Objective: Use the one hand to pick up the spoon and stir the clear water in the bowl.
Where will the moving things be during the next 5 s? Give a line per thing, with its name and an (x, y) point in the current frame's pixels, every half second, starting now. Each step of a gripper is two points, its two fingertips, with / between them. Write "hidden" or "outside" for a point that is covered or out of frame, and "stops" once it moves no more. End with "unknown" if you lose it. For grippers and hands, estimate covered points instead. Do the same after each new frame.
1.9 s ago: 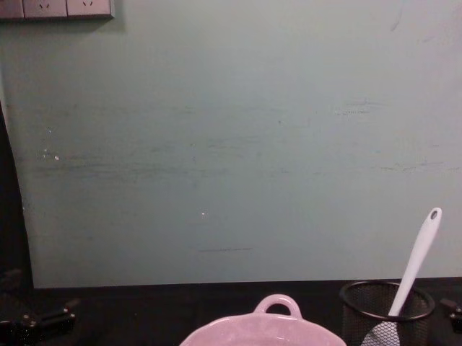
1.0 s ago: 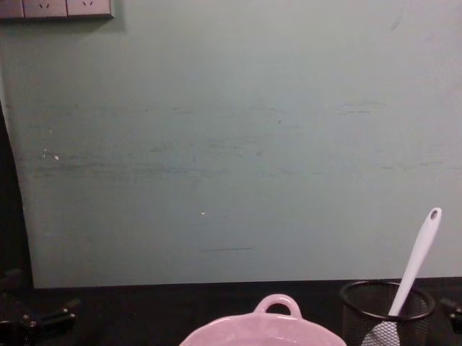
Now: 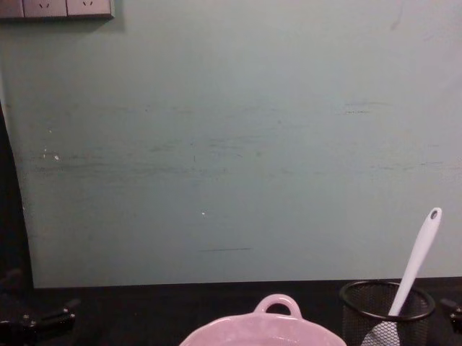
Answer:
white silicone spatula: (401, 296) (401, 296) (401, 296) (401, 296) (401, 296) (401, 296) (400, 297) (404, 292) (405, 271) (396, 241) (384, 209)
robot's right gripper: (448, 307)/outside (448, 307)/outside (458, 309)/outside (444, 269)/outside (403, 237)/(454, 239) (401, 215)/(439, 236) (408, 215)/(429, 229) (418, 219)/(423, 222) (403, 185)/(409, 186) (366, 147)/(372, 146) (355, 118)/(361, 117)

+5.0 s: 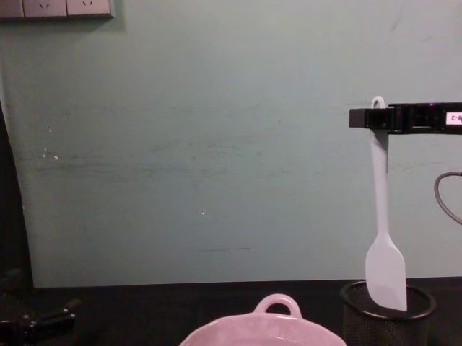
white silicone spatula: (384, 209) (385, 210) (359, 174) (281, 231) (256, 270) (230, 300) (238, 288) (284, 289) (272, 305) (247, 303) (242, 300)
robot's right gripper: (355, 118)/(361, 117) (357, 118)/(363, 118) (336, 81)/(342, 80) (257, 129)/(263, 128) (229, 200)/(235, 197) (205, 210)/(211, 208) (217, 199)/(223, 197) (262, 201)/(267, 199) (248, 216)/(254, 213) (200, 219)/(206, 217) (193, 203)/(199, 201)

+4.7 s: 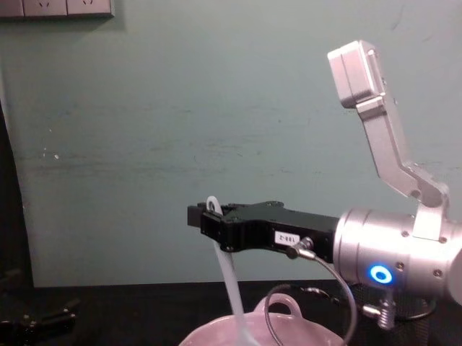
white silicone spatula: (235, 301) (246, 300) (257, 298) (269, 296) (258, 288) (247, 279) (263, 281) (260, 288) (232, 290) (241, 281) (277, 276)
robot's right gripper: (194, 215)/(200, 212) (206, 193)/(212, 191) (255, 188)/(261, 187) (243, 200)/(249, 199) (200, 195)/(206, 193) (214, 187)/(221, 186) (251, 188)/(257, 187) (238, 197)/(244, 195) (198, 196)/(204, 195) (215, 187)/(221, 186) (256, 183)/(262, 182)

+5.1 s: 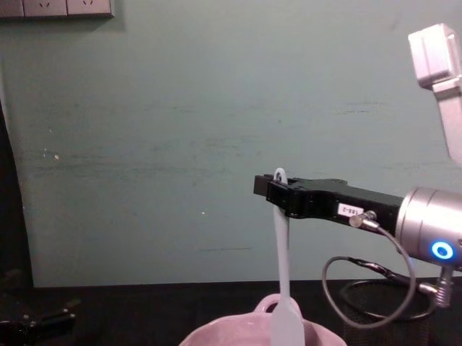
white silicone spatula: (284, 275) (269, 276) (254, 277) (238, 278) (284, 278) (269, 296) (219, 293) (250, 284) (271, 278) (250, 281) (229, 285)
robot's right gripper: (260, 184)/(266, 182) (244, 199)/(250, 198) (199, 191)/(206, 190) (214, 186)/(221, 185) (262, 184)/(268, 183) (245, 199)/(251, 198) (196, 197)/(202, 195) (213, 188)/(219, 187) (257, 184)/(263, 183) (238, 201)/(244, 199) (200, 192)/(206, 191)

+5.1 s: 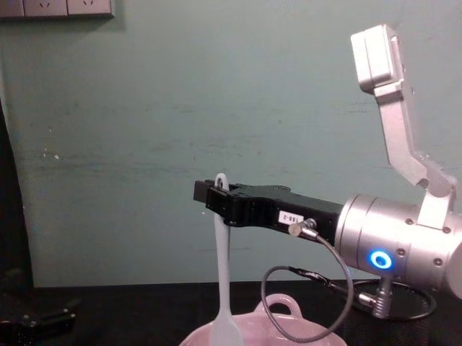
white silicone spatula: (224, 286) (243, 278) (261, 269) (292, 203) (354, 175) (398, 222) (400, 264) (401, 284) (401, 289) (400, 292) (399, 296)
robot's right gripper: (200, 189)/(207, 188) (233, 184)/(239, 183) (244, 176)/(250, 175) (274, 102)/(280, 102) (346, 71)/(353, 71) (393, 127)/(399, 127) (402, 173)/(408, 175) (412, 192)/(416, 195) (414, 206)/(418, 210) (409, 211)/(419, 219) (408, 216)/(433, 238)

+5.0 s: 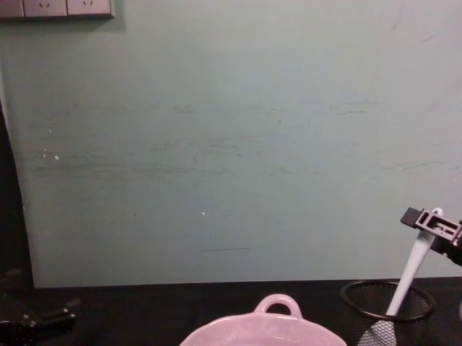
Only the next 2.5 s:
robot's right gripper: (408, 216)/(433, 238) (448, 235)/outside outside (449, 293)/outside (445, 287)/outside (445, 288)/outside

